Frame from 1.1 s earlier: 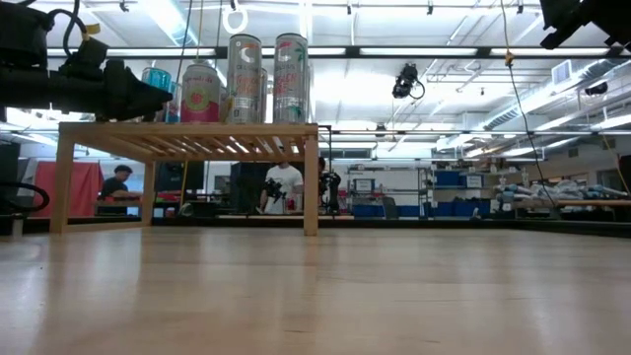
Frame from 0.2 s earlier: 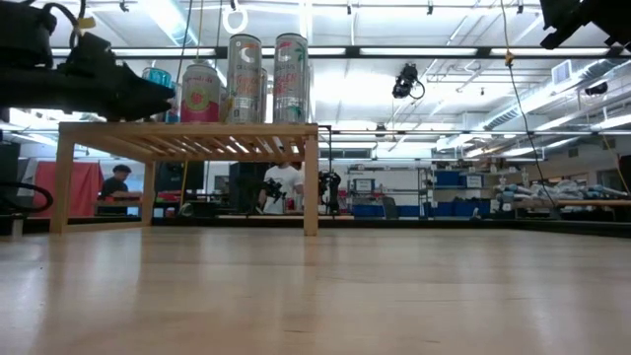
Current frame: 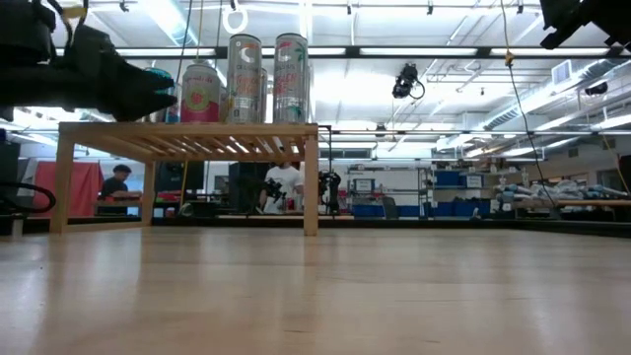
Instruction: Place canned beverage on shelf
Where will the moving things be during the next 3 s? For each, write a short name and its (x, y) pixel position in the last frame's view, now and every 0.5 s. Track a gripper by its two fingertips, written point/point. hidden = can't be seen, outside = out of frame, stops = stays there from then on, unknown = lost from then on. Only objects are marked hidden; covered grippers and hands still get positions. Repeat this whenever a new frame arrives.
robot's left gripper: (176, 105)/(175, 89) (163, 70)/(124, 40) (127, 43)/outside stops

